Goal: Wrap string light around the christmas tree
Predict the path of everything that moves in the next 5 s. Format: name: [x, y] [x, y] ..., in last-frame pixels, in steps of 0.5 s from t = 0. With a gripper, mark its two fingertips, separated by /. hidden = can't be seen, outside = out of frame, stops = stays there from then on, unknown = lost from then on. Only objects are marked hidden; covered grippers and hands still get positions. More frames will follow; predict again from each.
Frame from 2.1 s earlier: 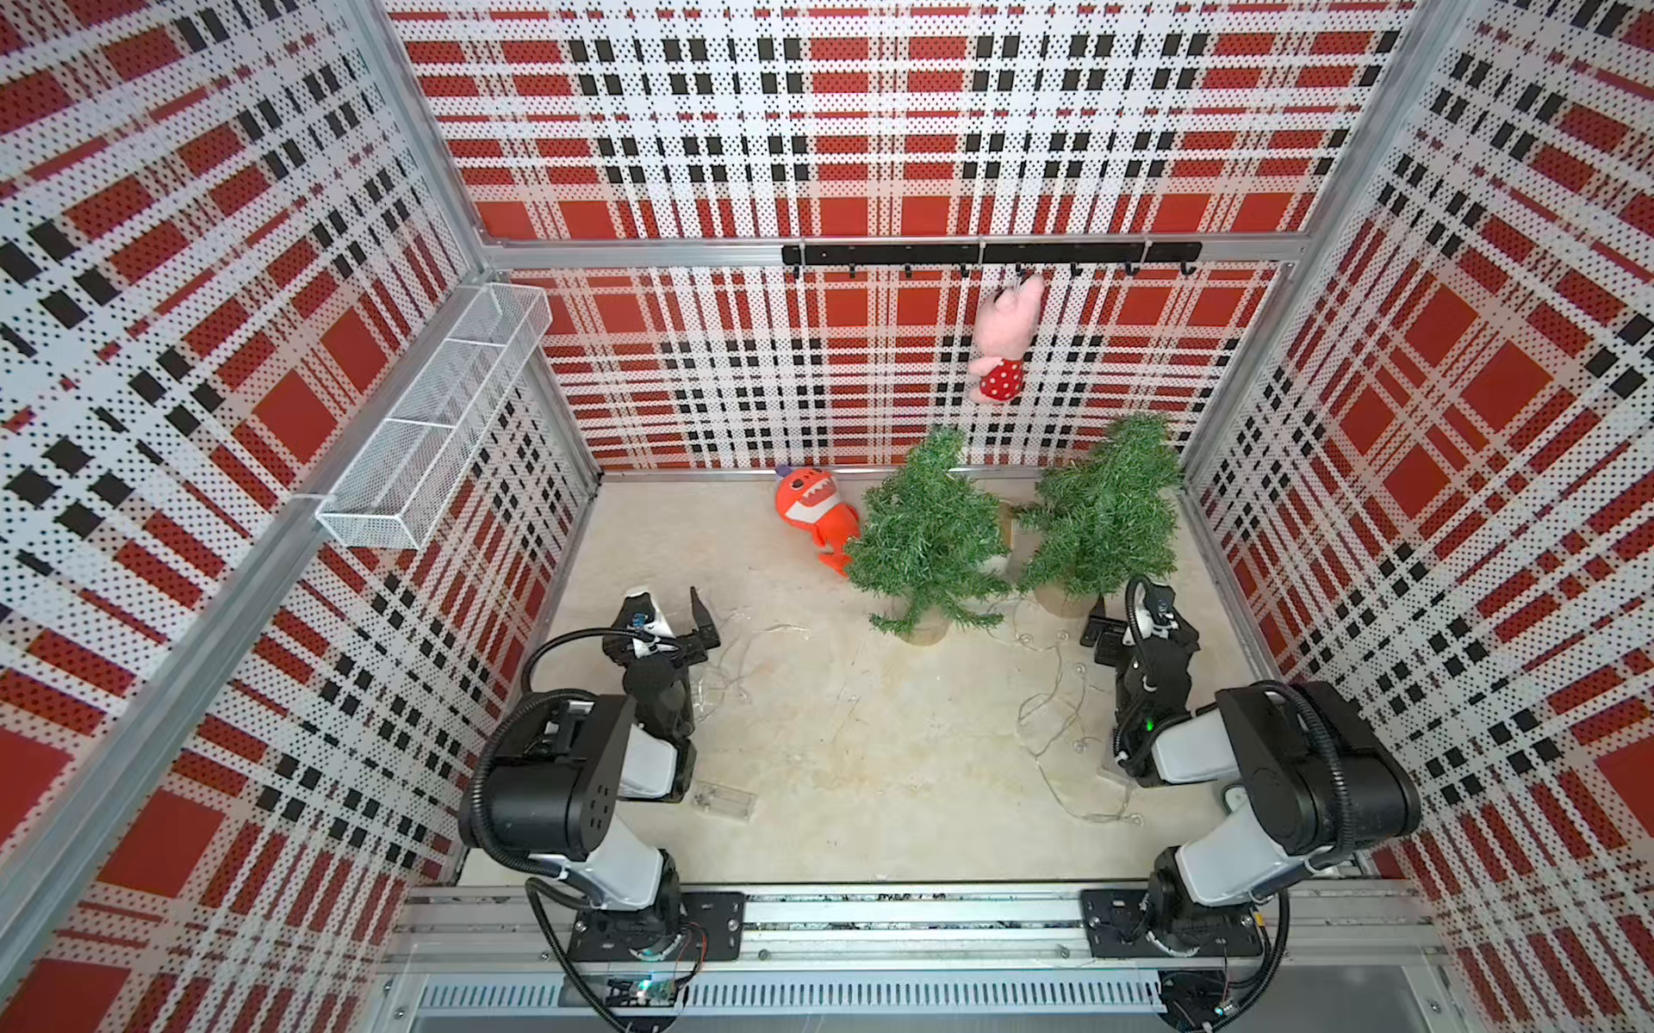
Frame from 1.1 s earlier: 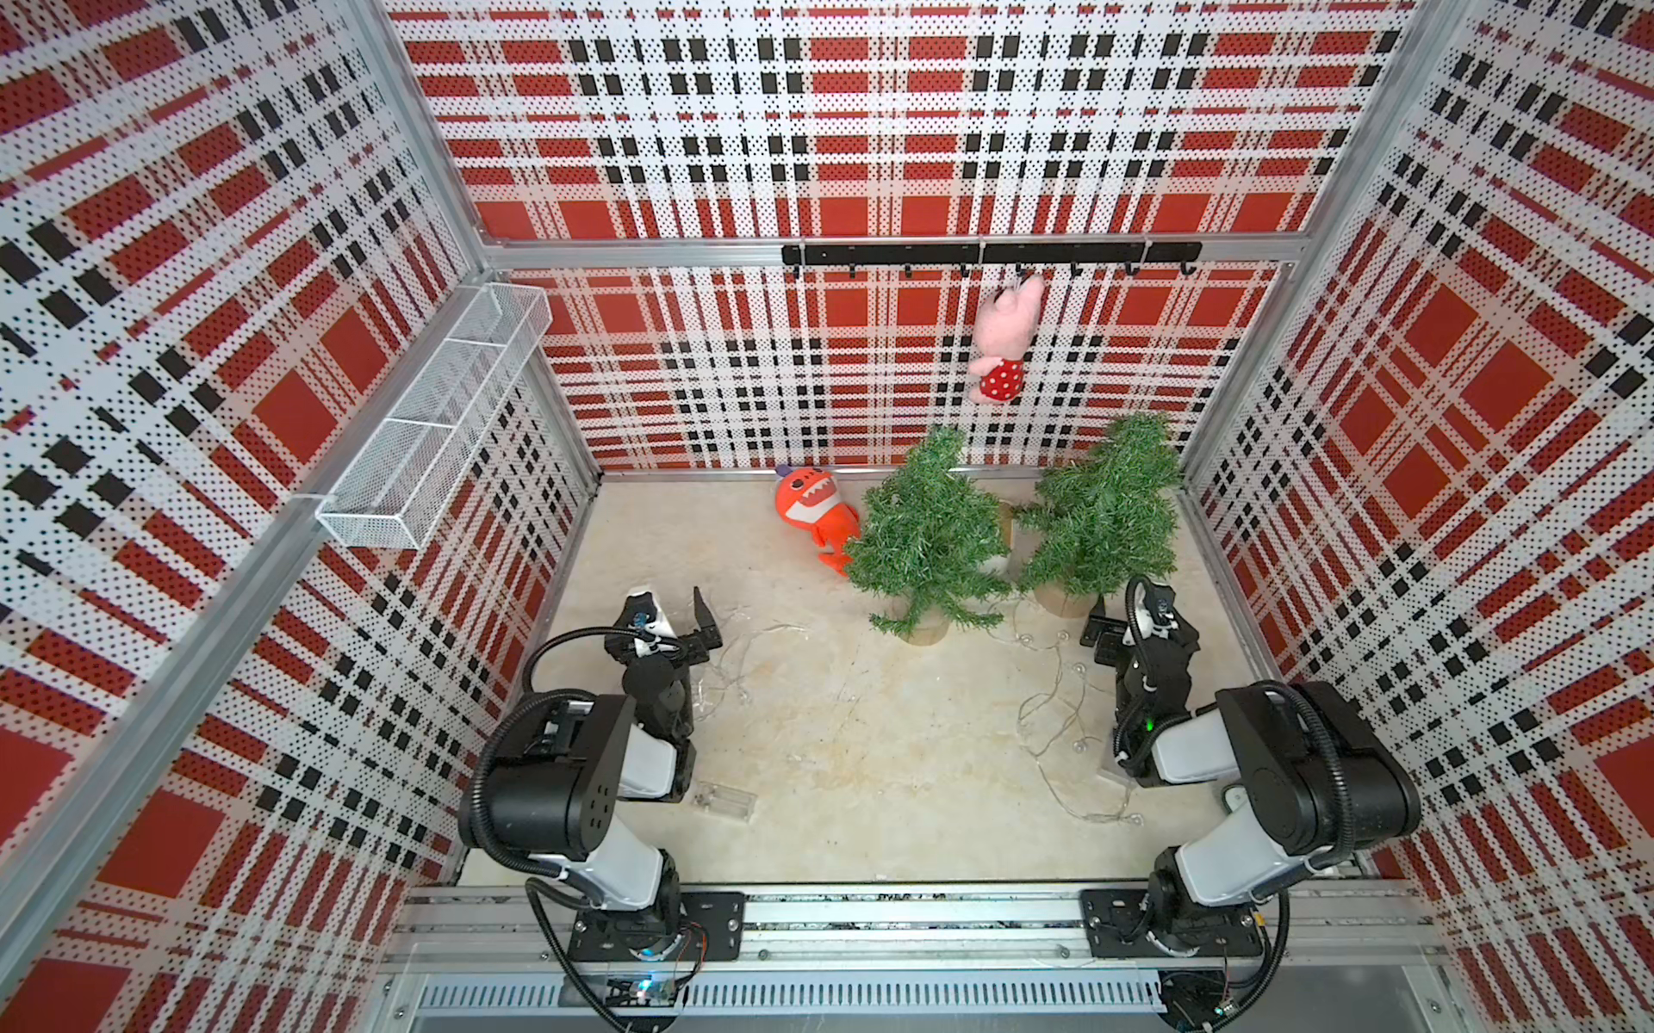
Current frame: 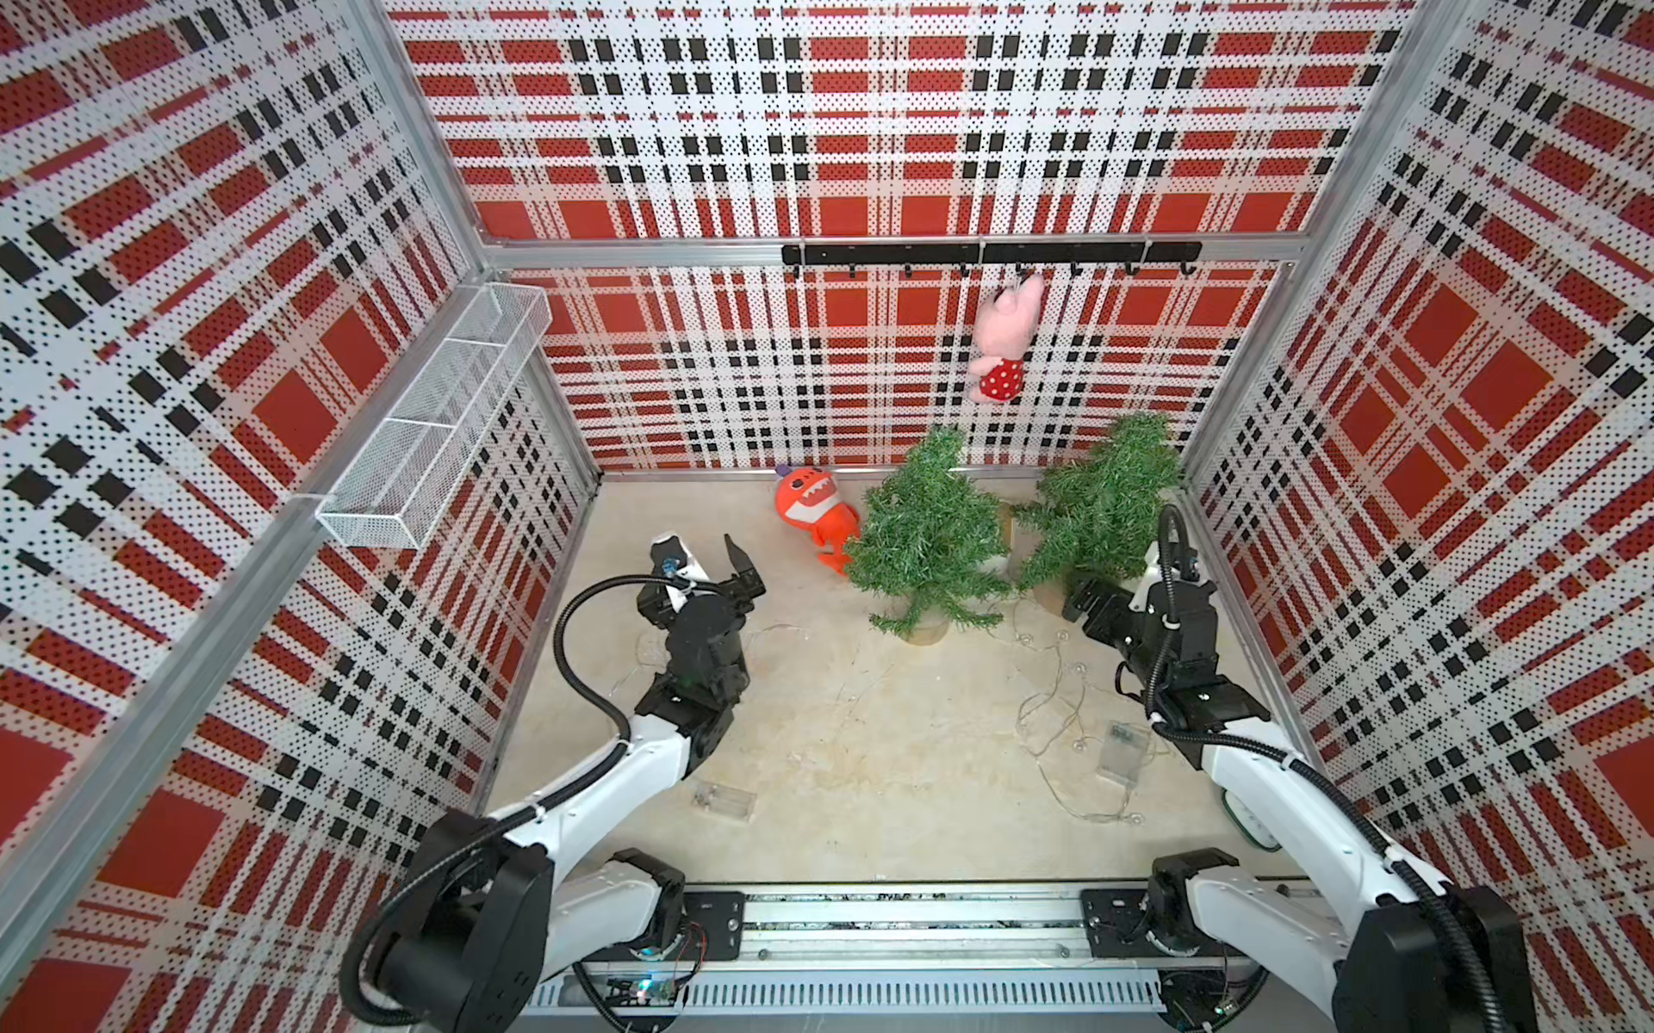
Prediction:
string light with stars: [721, 708] [721, 708] [721, 708] [721, 708] [715, 701] [722, 690] [730, 687] [733, 687] [726, 682] [814, 653] [814, 656]
robot's left gripper: [660, 569]/[726, 541] [652, 625]/[701, 594] [692, 629]/[732, 610] [697, 647]/[725, 635] [713, 633]/[717, 632] [756, 560]/[757, 560] [775, 536]/[777, 536] [771, 533]/[772, 532] [654, 571]/[698, 546] [740, 662]/[783, 647] [750, 642]/[792, 635]
robot's right gripper: [1072, 574]/[1128, 599] [1021, 597]/[1076, 610] [946, 663]/[999, 656] [903, 685]/[955, 671] [887, 684]/[937, 670] [827, 658]/[874, 629] [774, 633]/[825, 594] [760, 612]/[790, 591] [803, 544]/[805, 543] [813, 499]/[815, 498] [808, 514]/[810, 512]

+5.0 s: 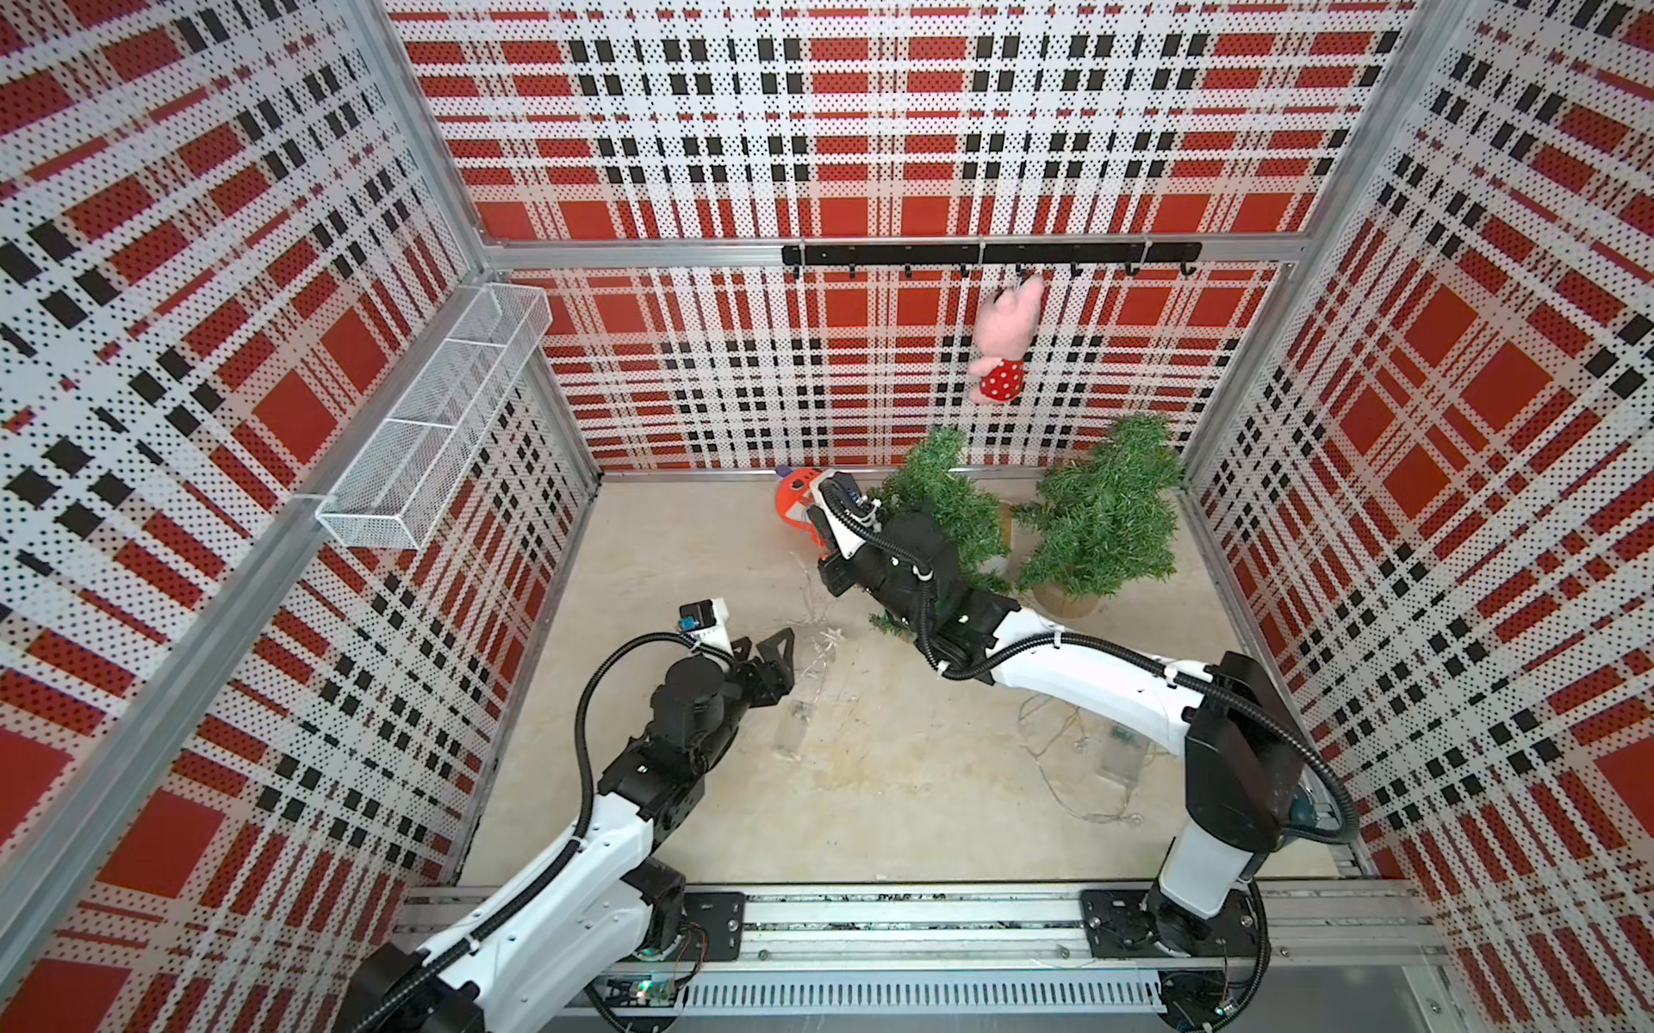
string light with stars: [814, 656] [816, 639] [837, 629] [836, 632] [821, 631] [807, 629] [856, 685] [870, 679] [876, 677] stops
robot's left gripper: [750, 642]/[792, 635] [773, 599]/[814, 607] [775, 593]/[782, 593] [799, 579]/[841, 594] [805, 555]/[806, 555] [826, 578]/[829, 579] [802, 604]/[814, 606] [807, 641]/[835, 645] [862, 703]/[888, 710] [881, 677]/[903, 681] [890, 676]/[899, 678]
robot's right gripper: [808, 514]/[810, 512] [803, 471]/[805, 469] [819, 453]/[821, 451] [810, 462]/[812, 460] [807, 470]/[809, 468] [807, 491]/[809, 489] [815, 539]/[817, 537] [847, 501]/[849, 500] stops

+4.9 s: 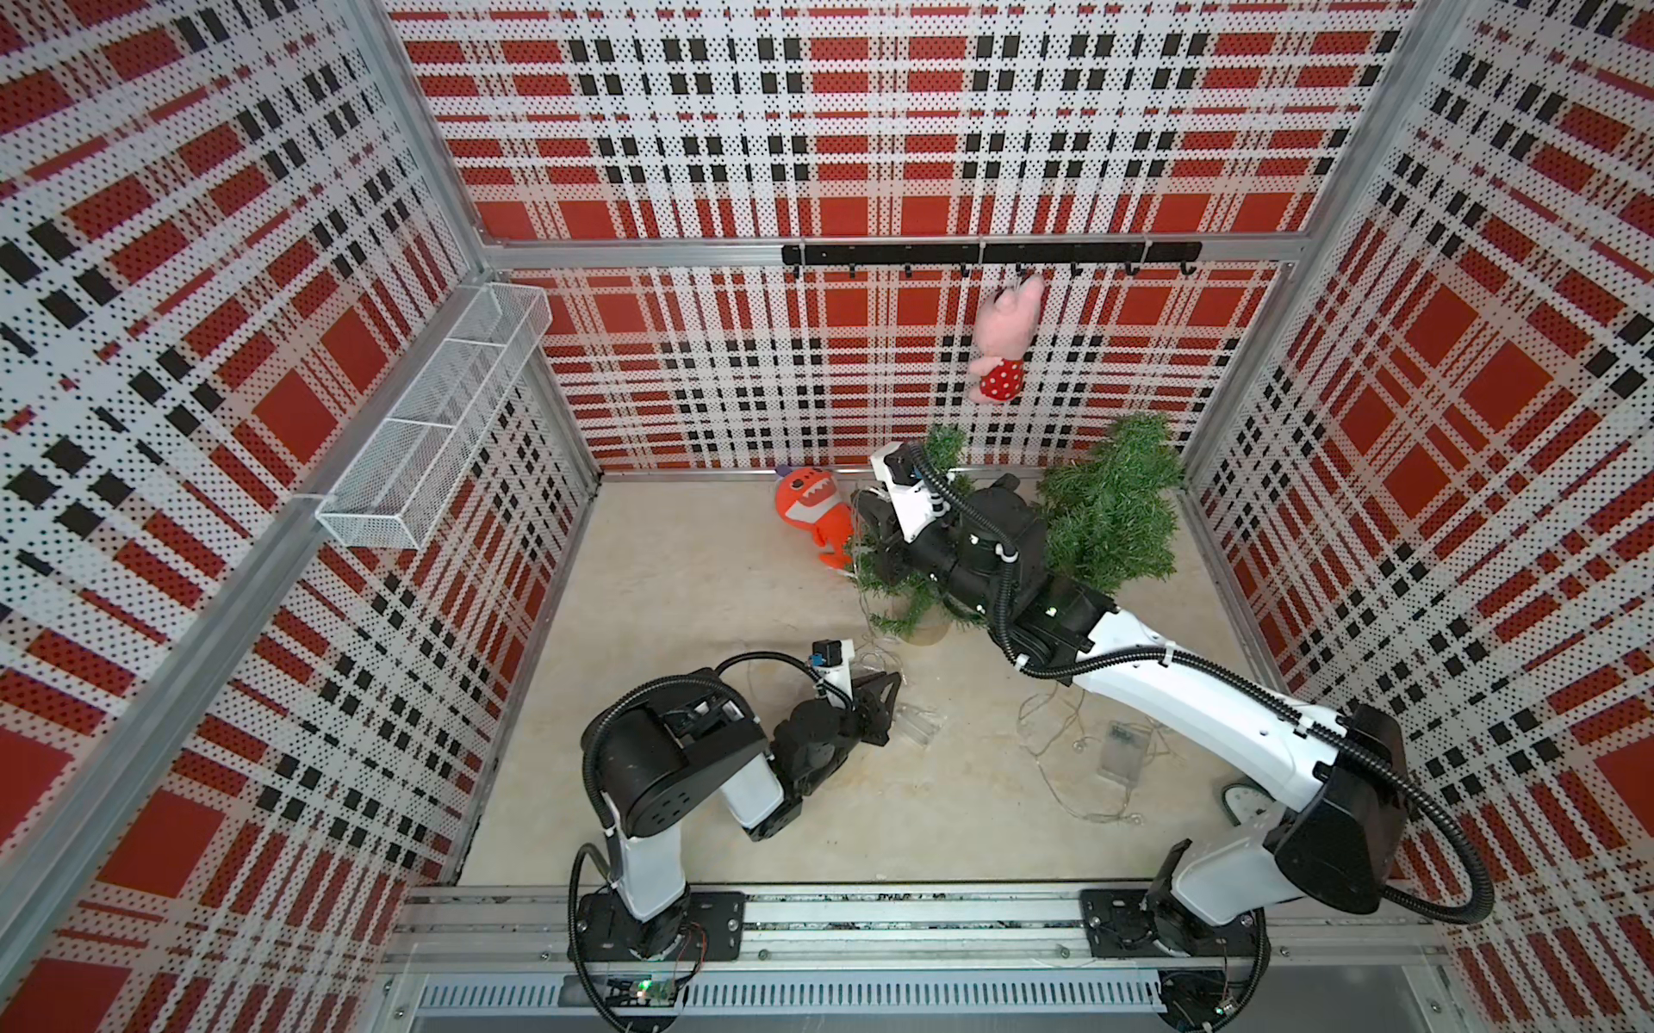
string light with stars: [884, 674] [885, 674] [879, 677] [861, 685] [843, 693] [834, 676] [828, 674] [827, 676] [830, 681] stops
robot's left gripper: [886, 676]/[899, 678] [884, 671]/[905, 674] [891, 682]/[892, 683] [905, 693]/[905, 694] [826, 599]/[827, 599] [786, 510]/[787, 511] [765, 517]/[766, 518] [751, 523]/[753, 524] [747, 534]/[748, 535] [795, 573]/[797, 574] [804, 572]/[806, 573]
robot's right gripper: [853, 498]/[855, 497] [854, 497]/[856, 495] [860, 490]/[862, 489] [869, 484]/[872, 483] [901, 600]/[903, 599] [873, 672]/[900, 643] [844, 594]/[869, 587] [824, 575]/[826, 575] [801, 509]/[807, 508] [855, 616]/[903, 613] [845, 597]/[881, 600]

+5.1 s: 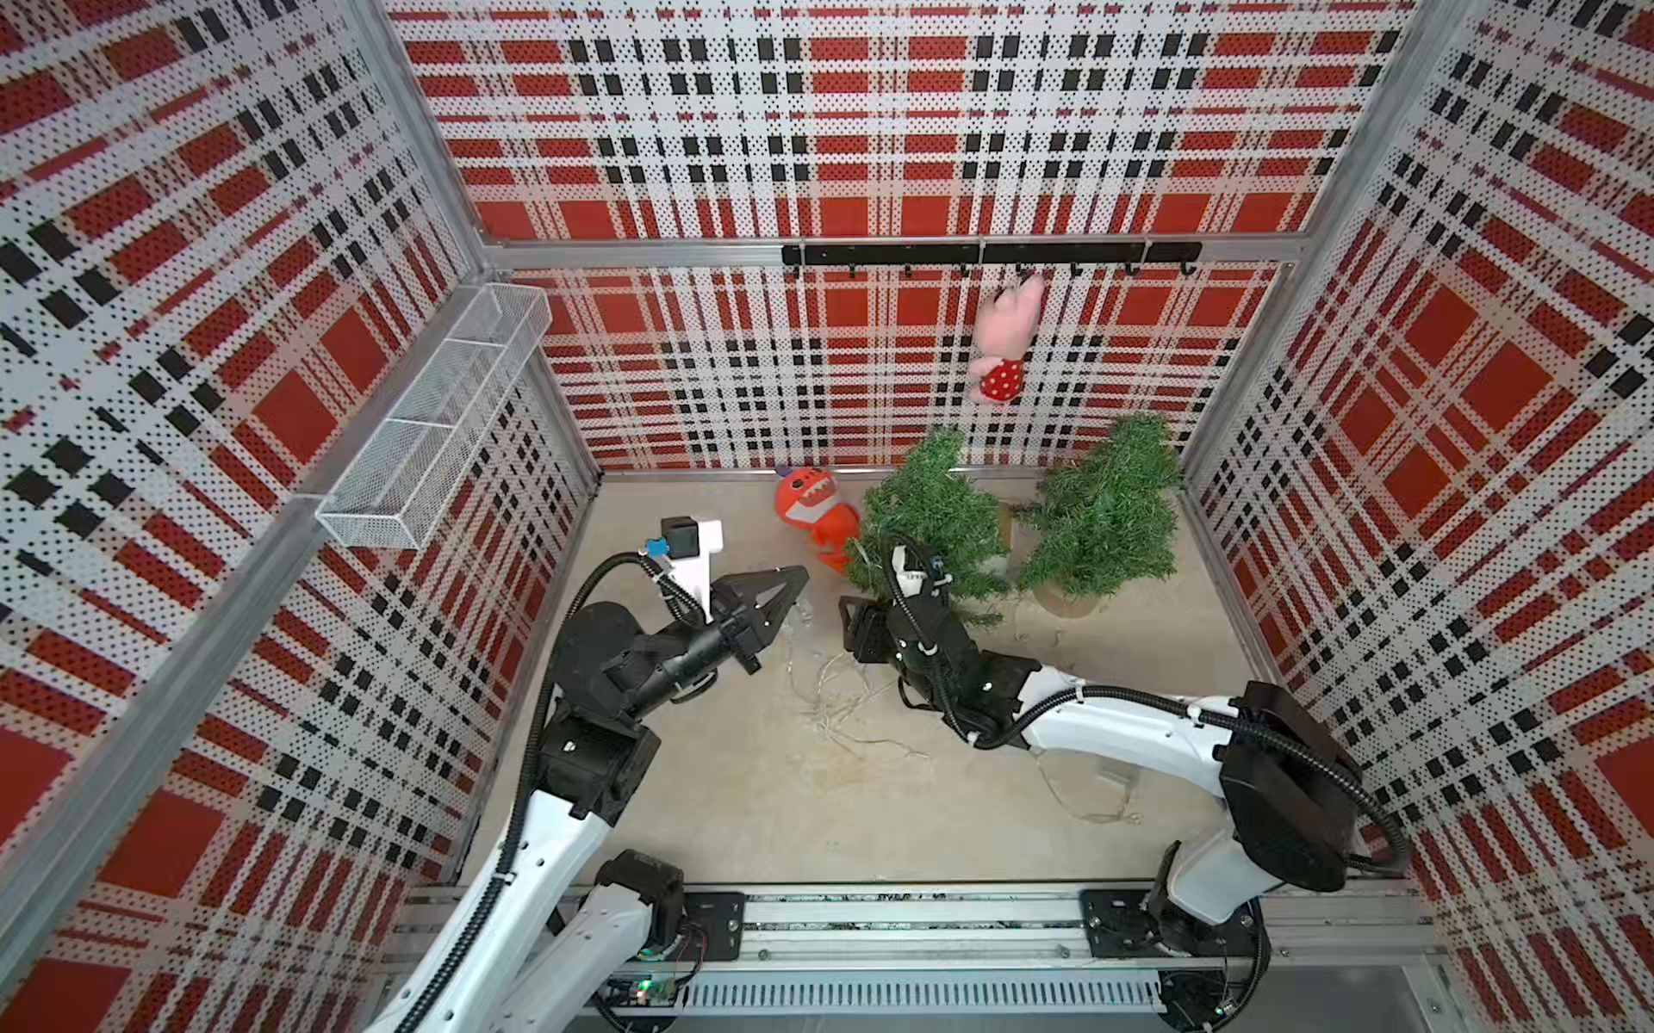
string light with stars: [835, 690] [835, 690] [811, 643] [831, 677] [850, 712] [861, 726] [850, 723] [845, 679] [870, 690] [850, 713] [822, 727]
robot's left gripper: [804, 572]/[806, 573] [802, 567]/[803, 568] [766, 547]/[768, 548] [723, 537]/[724, 539] [793, 538]/[794, 539] [843, 543]/[844, 544] [841, 534]/[842, 535] [821, 538]/[822, 539] [791, 541]/[791, 543] [750, 546]/[751, 546] [681, 550]/[682, 550]
robot's right gripper: [843, 599]/[879, 602] [831, 604]/[834, 603] [754, 498]/[756, 498] [898, 601]/[900, 600] [972, 692]/[981, 690] [892, 721]/[927, 695] [822, 680]/[844, 665] [849, 581]/[851, 580] [900, 560]/[902, 558] [801, 663]/[811, 652] [815, 715]/[839, 683]

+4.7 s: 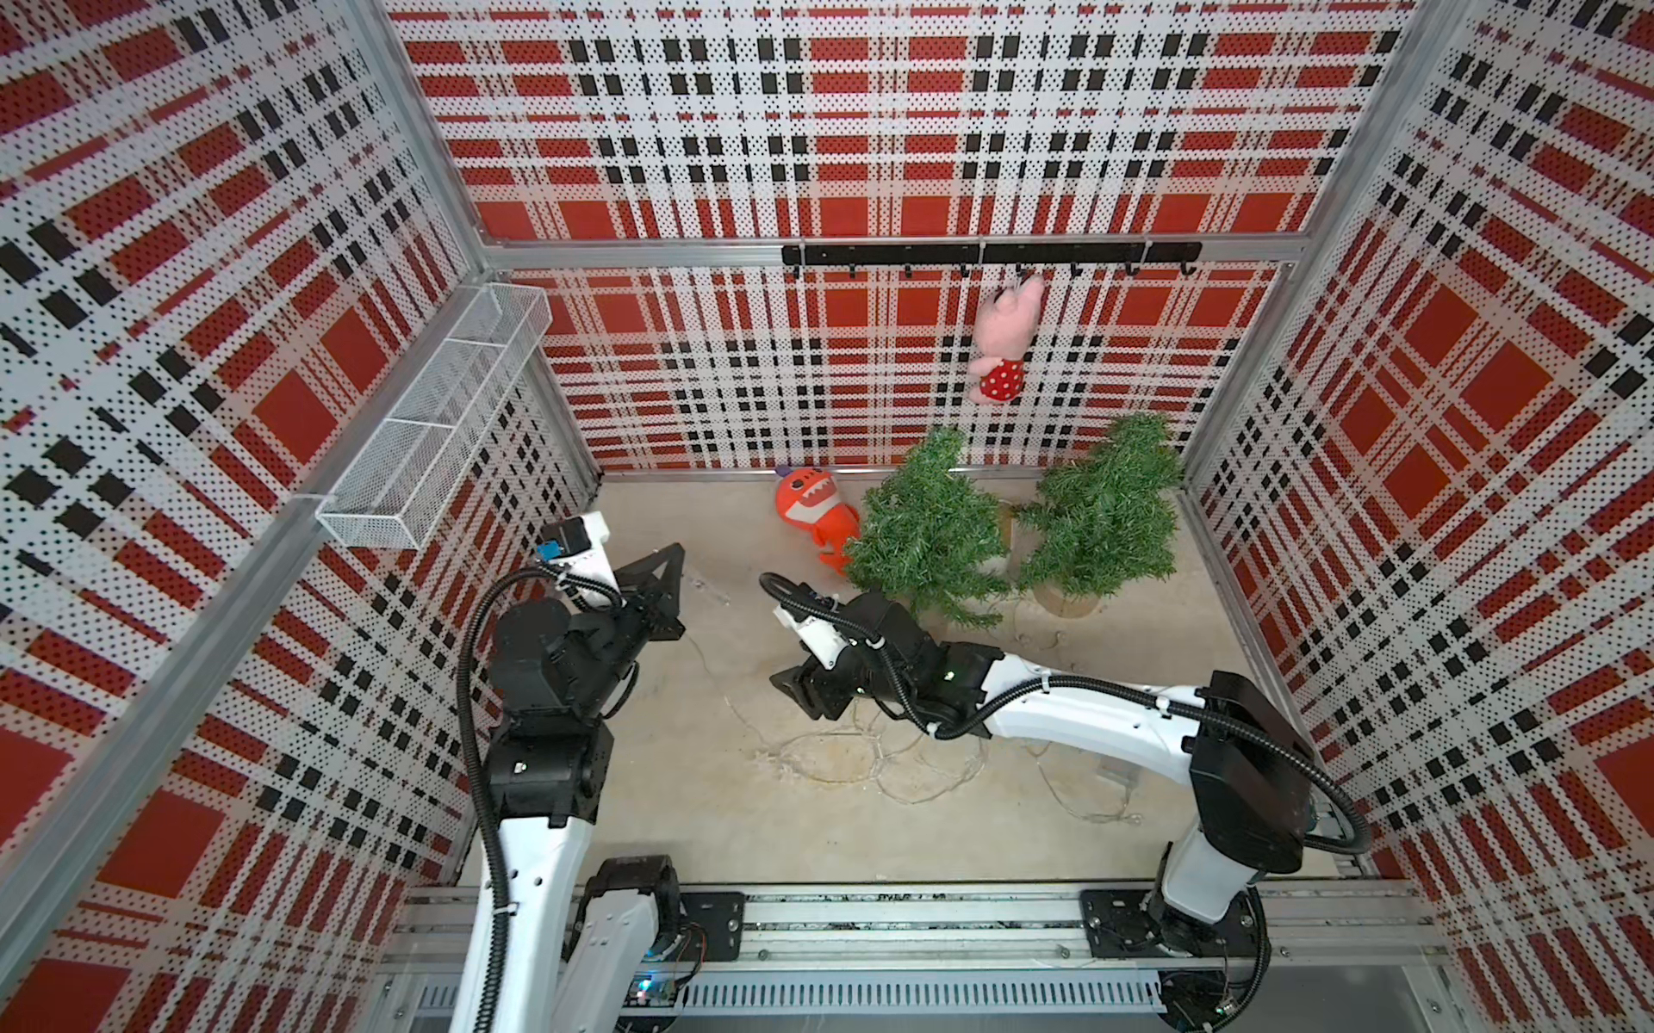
string light with stars: [827, 726] [819, 728] [819, 728] [819, 723] [812, 705] [791, 668] [790, 662] [843, 660] [855, 678] [850, 701] [874, 641]
robot's left gripper: [683, 549]/[684, 549] [688, 555]/[689, 555] [683, 553]/[684, 553] [682, 555]/[684, 555] [717, 571]/[718, 571] [729, 559]/[730, 561] [676, 502]/[678, 503] [674, 507]/[676, 508] [643, 490]/[645, 490] [774, 576]/[775, 576] [607, 545]/[609, 545]
robot's right gripper: [775, 678]/[804, 644] [819, 750]/[842, 716] [805, 753]/[824, 722] [801, 723]/[803, 720] [797, 617]/[798, 615] [838, 628]/[840, 627] [853, 635]/[855, 634] [960, 609]/[963, 608] [997, 663]/[999, 662] [892, 681]/[895, 680] [992, 523]/[994, 523]

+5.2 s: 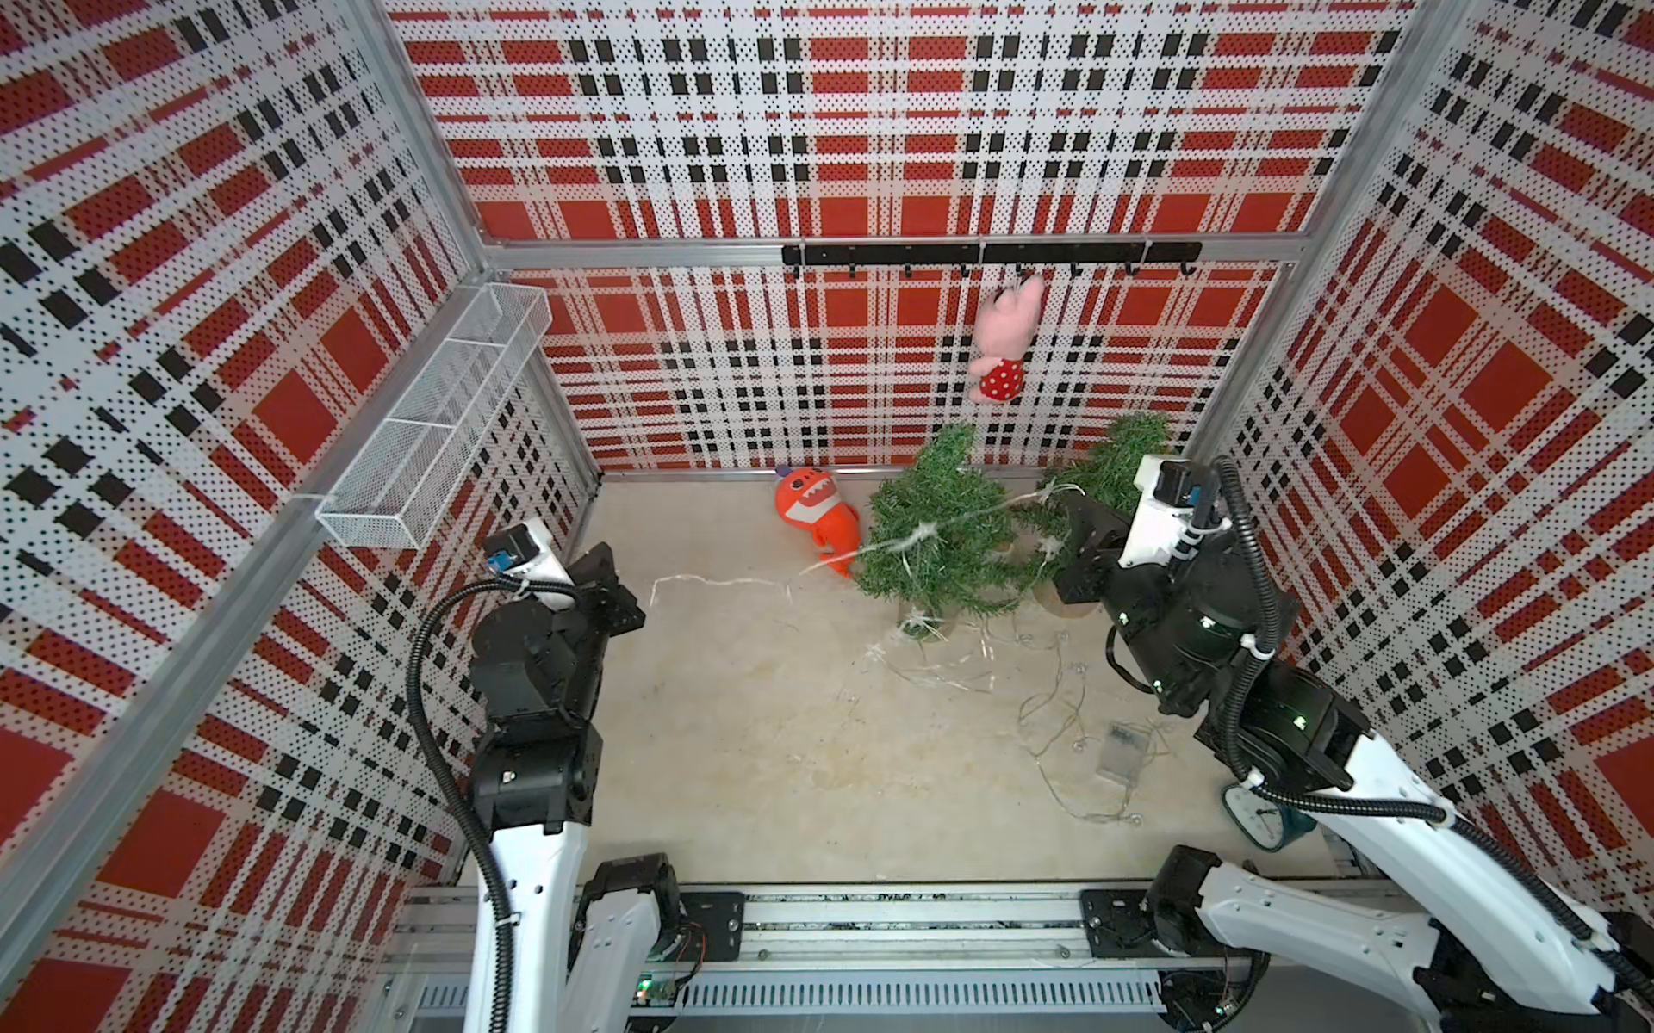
string light with stars: [886, 599] [904, 621] [880, 668] [841, 678] [824, 674] [806, 671] [798, 666] [815, 660] [864, 690] [930, 705] [974, 674]
robot's left gripper: [604, 548]/[606, 547] [780, 652]/[782, 652] [768, 654]/[769, 654] [631, 486]/[633, 485] [689, 396]/[691, 396] [687, 358]/[689, 358] [686, 350]/[688, 351] [659, 368]/[661, 369] [699, 426]/[700, 426] [806, 565]/[807, 565] [848, 584]/[849, 584]
robot's right gripper: [1069, 498]/[1072, 498] [966, 518]/[969, 516] [937, 555]/[940, 553] [933, 681]/[946, 671] [859, 690]/[885, 665] [780, 710]/[814, 665] [767, 647]/[773, 642] [825, 643]/[827, 641] [927, 635]/[930, 634] [1019, 598]/[1022, 596] [1101, 507]/[1104, 507]

